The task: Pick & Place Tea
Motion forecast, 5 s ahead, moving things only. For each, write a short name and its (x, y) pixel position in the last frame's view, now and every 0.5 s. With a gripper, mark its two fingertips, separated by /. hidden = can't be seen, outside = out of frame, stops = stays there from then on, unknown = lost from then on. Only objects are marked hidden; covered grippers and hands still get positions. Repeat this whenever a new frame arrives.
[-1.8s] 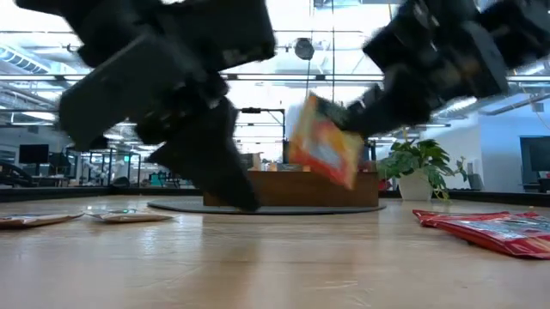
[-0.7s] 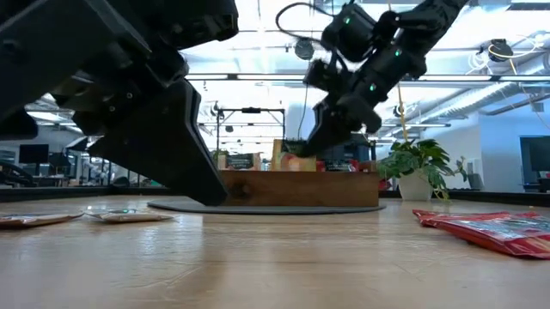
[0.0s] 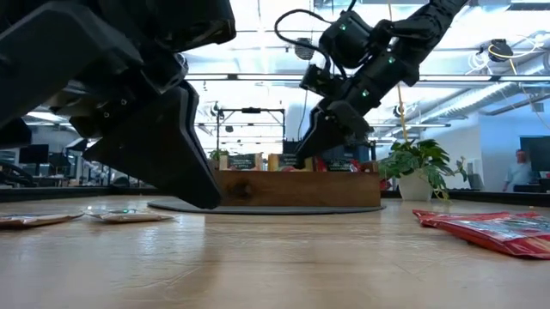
red tea packet: (503, 234) (503, 234) (503, 234) (503, 234) (508, 234) (511, 232) (513, 232) (517, 231) stops
red tea packet: (471, 221) (471, 221) (471, 221) (471, 221) (465, 221) (460, 221) (456, 221) (448, 221) (441, 221) stops
left gripper: (208, 207)/(216, 203) (205, 209)/(213, 205) (269, 182)/(276, 178) (334, 155)/(339, 150) (359, 145)/(365, 140) (351, 153)/(357, 148) (339, 160)/(346, 155) (336, 163)/(343, 157) (342, 170)/(350, 165) (387, 199)/(395, 193) (466, 216)/(475, 211)
right gripper: (299, 164)/(296, 157) (320, 80)/(316, 77) (416, 136)/(414, 131) (512, 192)/(511, 185) (530, 220)/(522, 214) (515, 219)/(504, 215) (513, 208)/(503, 203) (500, 180)/(492, 175) (492, 160)/(486, 156) (504, 177)/(496, 172) (530, 202)/(520, 193)

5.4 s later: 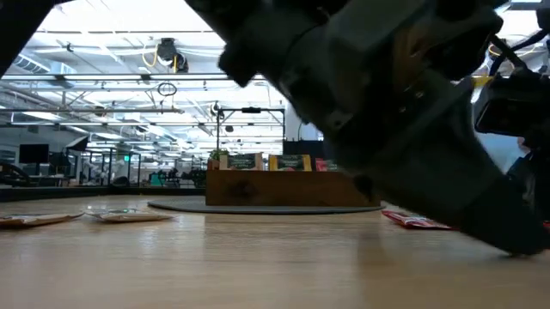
red tea packet: (519, 230) (535, 223) (539, 218) (526, 209) (414, 89) (348, 122) (349, 161) (345, 168) (341, 174) stops
left gripper: (530, 253)/(541, 246) (516, 239)/(524, 233) (522, 238)/(531, 232) (461, 232)/(470, 226) (271, 169)/(278, 167) (197, 233)/(206, 229) (200, 243)/(211, 238) (216, 240)/(226, 235) (232, 236)/(242, 231) (251, 229)/(261, 224) (280, 202)/(287, 199)
right gripper: (535, 218)/(518, 209) (541, 216)/(510, 203) (547, 213)/(513, 199) (543, 211)/(533, 198) (425, 84)/(419, 77) (353, 114)/(347, 110) (351, 157)/(345, 154) (345, 145)/(339, 143) (339, 133)/(332, 131) (378, 89)/(372, 87) (453, 88)/(448, 84)

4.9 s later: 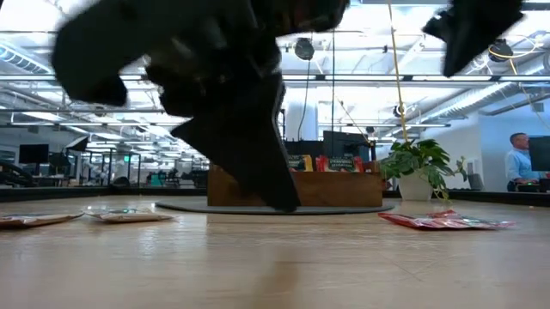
red tea packet: (339, 177) (339, 177) (339, 177) (339, 177) hidden hidden hidden hidden hidden hidden (354, 177)
tan tea packet: (130, 215) (130, 215) (129, 215) (146, 217) (158, 226) (170, 232) (185, 232) (185, 232) (214, 230) (253, 228) (275, 227)
wooden tea box: (295, 186) (295, 186) (295, 186) (295, 186) (295, 186) (295, 186) (295, 186) (295, 186) (296, 186) (299, 186) (309, 186)
round grey mat: (274, 206) (274, 206) (274, 206) (274, 206) (274, 206) (274, 206) (274, 206) (274, 206) (275, 206) (277, 207) (285, 207)
left gripper: (289, 210)/(297, 207) (245, 171)/(250, 168) (159, 198)/(167, 196) (133, 214)/(143, 211) (160, 217)/(170, 214) (197, 201)/(205, 197) (203, 176)/(211, 172) (138, 200)/(149, 195) (157, 228)/(168, 223) (209, 226)/(218, 221) (230, 225)/(239, 220)
right gripper: (449, 76)/(445, 72) (469, 140)/(461, 130) (427, 129)/(420, 121) (402, 123)/(396, 116) (354, 180)/(347, 171) (300, 221)/(293, 210) (283, 216)/(275, 205) (289, 214)/(280, 204) (277, 216)/(269, 208) (283, 217)/(276, 210) (323, 203)/(309, 177)

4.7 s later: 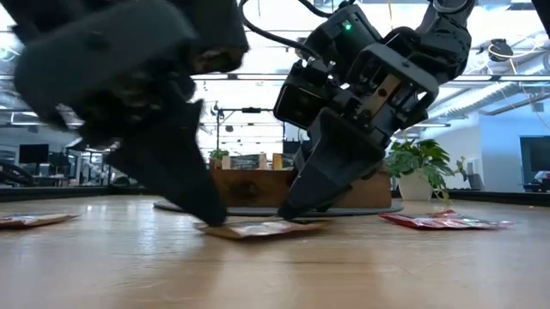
yellow tea packet: (296, 177) (307, 177) (308, 177) (308, 177) (308, 177) (308, 177) (309, 177) stops
tan tea packet: (260, 228) (284, 226) (293, 226) (302, 225) (318, 225) (335, 224) (347, 223) (351, 221) (349, 210) (321, 160) (294, 111)
wooden tea box: (301, 186) (315, 186) (315, 186) (315, 186) (315, 186) (315, 186) (316, 186) (319, 187) stops
round grey mat: (278, 207) (290, 208) stops
left gripper: (215, 225)/(223, 220) (241, 225)/(249, 220) (247, 225)/(256, 220) (254, 226)/(262, 221) (267, 226)/(276, 221) (280, 226)/(289, 221) (289, 227)/(299, 221) (292, 227)/(302, 221) (280, 226)/(290, 220) (206, 225)/(218, 218) (131, 224)/(146, 216)
right gripper: (287, 218)/(280, 210) (347, 192)/(328, 155) (351, 218)/(339, 212) (341, 218)/(328, 210) (350, 219)/(333, 202) (360, 220)/(338, 195) (370, 221)/(341, 191) (382, 221)/(344, 191) (385, 211)/(343, 182) (353, 161)/(326, 141) (321, 111)/(310, 100)

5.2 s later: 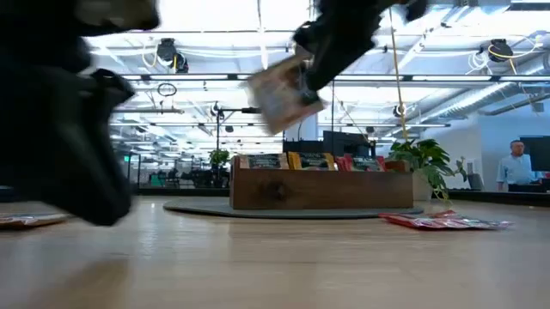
tan tea packet: (284, 94) (274, 126) (273, 143) (267, 151) (266, 160) (266, 164) (266, 167) stops
left gripper: (107, 224)/(122, 215) outside outside outside outside outside outside outside outside outside (253, 140)/(261, 135)
right gripper: (310, 94)/(304, 87) (288, 121)/(284, 115) (280, 132)/(276, 128) (274, 145)/(269, 141) (275, 156)/(270, 151) (273, 159)/(268, 153) (274, 165)/(268, 160) (269, 147)/(259, 137) (297, 109)/(283, 99) (345, 95)/(340, 80) (398, 137)/(405, 115)

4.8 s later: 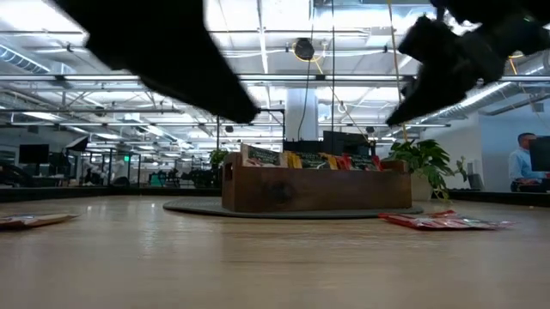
yellow tea packet: (312, 177) (312, 177) (307, 177) (302, 177) (298, 177) (293, 177) stops
red tea packet: (360, 177) (360, 177) (356, 177) (353, 177) (350, 177) (345, 177) (343, 177) (343, 177) (343, 177) (343, 177) hidden
tan tea packet: (264, 171) (264, 171) (257, 171) (250, 172) (244, 173) (237, 173) stops
wooden tea box: (317, 187) (317, 187) (312, 187) (306, 187) (302, 187) (296, 187) stops
left gripper: (246, 122)/(254, 116) (268, 177)/(275, 173) (252, 183)/(259, 179) (236, 188)/(242, 185) (223, 193)/(229, 191) (201, 197)/(208, 193) (143, 107)/(150, 103) outside (112, 85)/(120, 80) (329, 171)/(337, 165) (412, 196)/(421, 190)
right gripper: (389, 124)/(402, 93) (415, 163)/(412, 159) (410, 173)/(407, 168) (405, 182)/(402, 178) (400, 190)/(398, 185) (386, 170)/(383, 166) (382, 150)/(379, 146) (383, 127)/(380, 123) (423, 105)/(419, 99) (498, 150)/(490, 140) (486, 156)/(475, 147)

